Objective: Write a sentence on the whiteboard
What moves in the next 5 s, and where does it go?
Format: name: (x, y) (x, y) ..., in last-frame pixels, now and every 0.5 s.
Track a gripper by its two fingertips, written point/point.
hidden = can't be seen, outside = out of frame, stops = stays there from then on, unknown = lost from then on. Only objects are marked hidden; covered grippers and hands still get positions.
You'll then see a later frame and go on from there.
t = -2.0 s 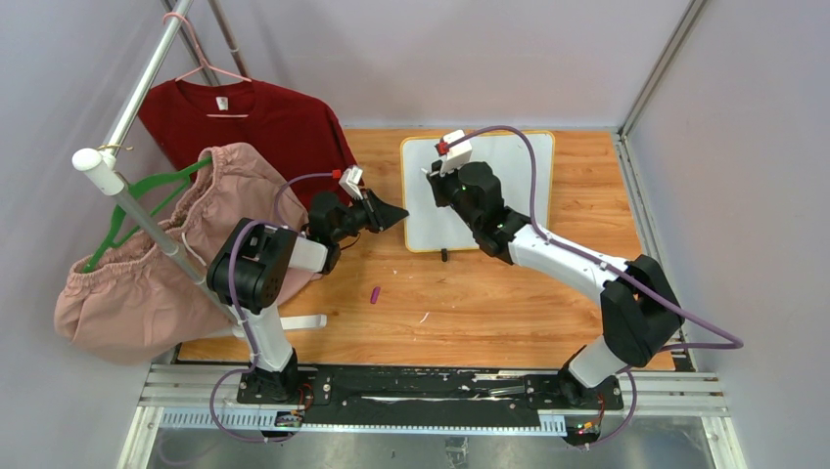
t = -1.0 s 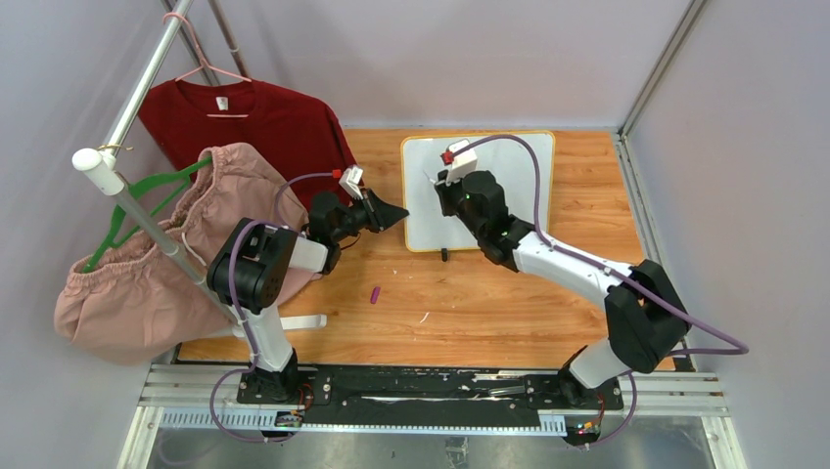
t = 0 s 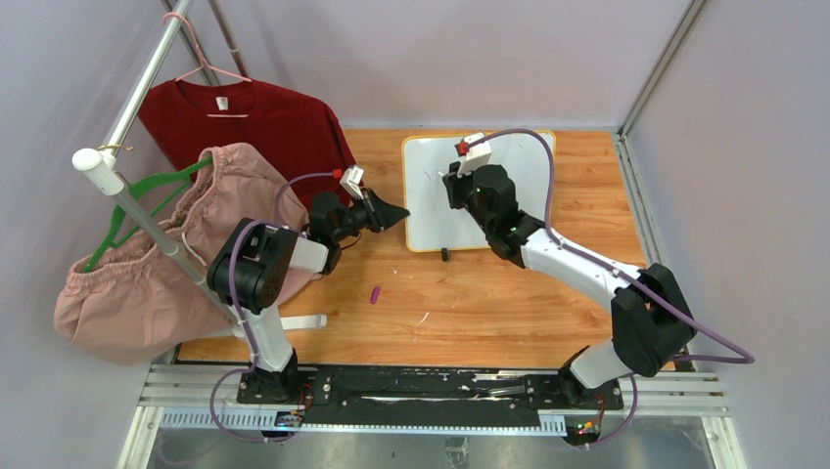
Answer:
white marker pen: (446, 178) (438, 181) (438, 193) (444, 191) (448, 189) (454, 188) (454, 189) (449, 195) stops
robot's right gripper: (446, 176)/(448, 176) (440, 181)/(442, 180) (440, 191)/(442, 191) (443, 197)/(445, 196) (452, 188)/(454, 187) (456, 187)/(458, 186) (456, 188)/(459, 188) (451, 195)/(453, 194) stops

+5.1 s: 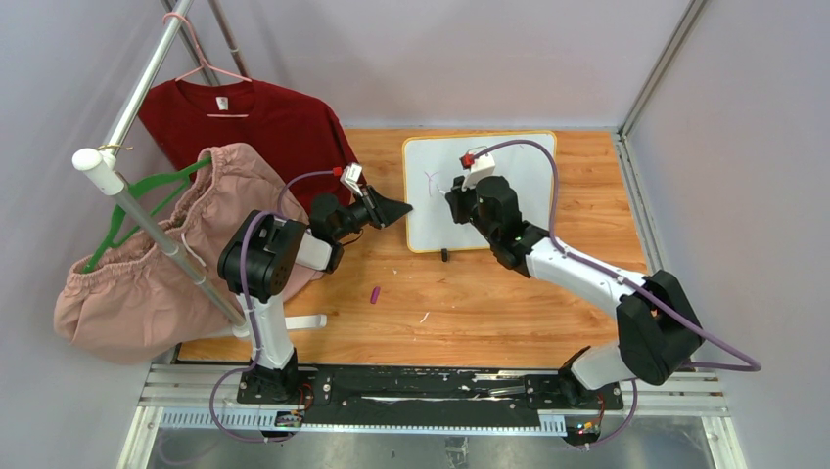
white marker pen: (446, 194) (451, 194) (451, 192) (447, 189) (450, 189) (457, 188) (461, 185) (457, 183) (456, 185) (457, 190) (458, 195)
robot's right gripper: (449, 194)/(451, 193) (454, 194)/(456, 193) (454, 188)/(456, 187) (450, 187)/(452, 186) (448, 186)/(450, 186) (469, 183)/(471, 182) (462, 186)/(464, 186) (459, 181)/(461, 181) (459, 183)/(461, 183) (460, 189)/(462, 189) (462, 195)/(464, 194)

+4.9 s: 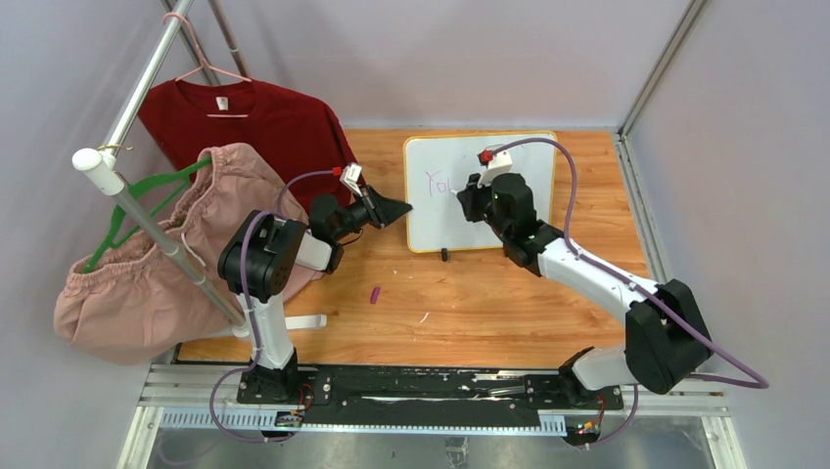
white marker pen: (458, 194) (461, 197) (463, 193) (465, 189) (466, 185) (475, 183) (486, 181) (489, 179) (489, 171) (485, 169) (476, 173)
robot's right gripper: (461, 193)/(463, 193) (464, 197)/(466, 197) (469, 195)/(471, 195) (469, 187)/(471, 186) (468, 182)/(470, 182) (478, 182)/(480, 182) (487, 184)/(490, 184) (490, 179)/(492, 179) (490, 168)/(492, 168) (486, 167)/(489, 166) (478, 171)/(480, 171)

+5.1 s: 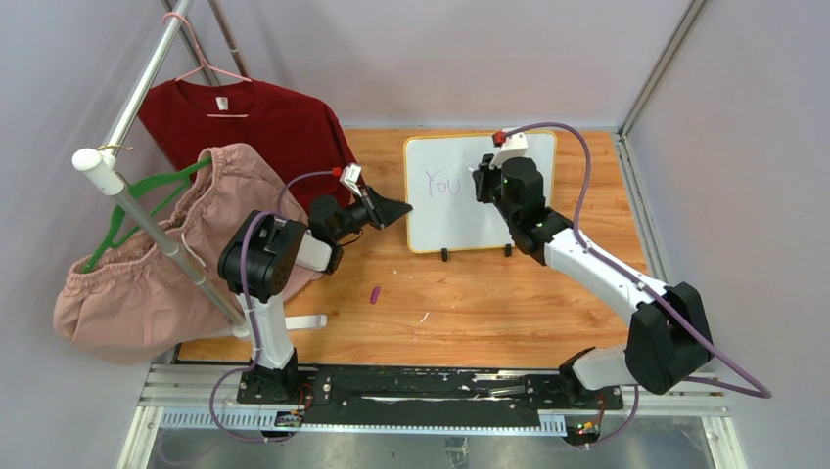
white marker pen: (475, 174) (475, 189) (484, 194) (486, 191) (488, 187) (490, 183) (484, 182) (480, 186) (484, 192) (490, 186) (489, 182)
robot's right gripper: (477, 172)/(479, 172) (478, 187)/(480, 187) (485, 192)/(487, 192) (492, 191)/(495, 191) (493, 185)/(495, 185) (491, 181)/(493, 181) (485, 179)/(487, 178) (482, 184)/(484, 184) (488, 191)/(490, 191) (492, 184)/(494, 184) (491, 180)/(494, 180)

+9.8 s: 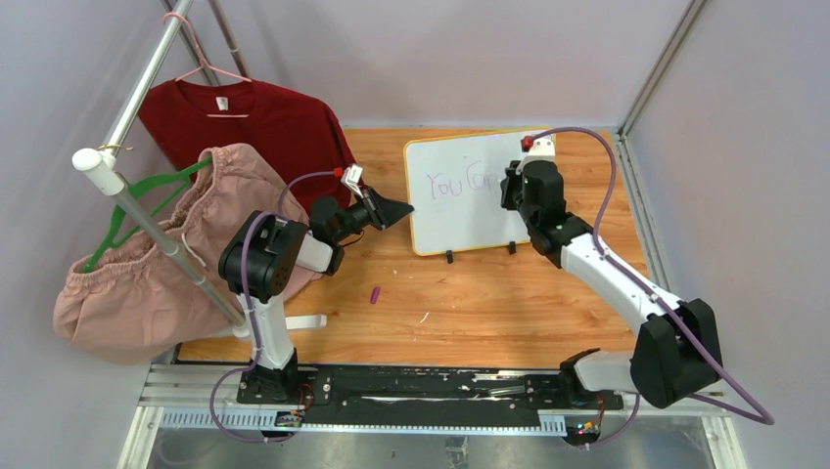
white marker pen: (503, 184) (504, 193) (522, 183) (523, 179) (523, 175) (522, 171) (520, 166) (519, 175) (520, 186) (518, 177) (514, 177)
robot's right gripper: (505, 182)/(508, 182) (507, 191)/(510, 191) (525, 181)/(528, 181) (525, 177)/(528, 177) (527, 171)/(530, 171) (525, 162)/(527, 163) (523, 163)/(525, 164) (522, 176)/(524, 176) (523, 185)/(525, 185) (520, 175)/(522, 176) (516, 176)/(518, 177)

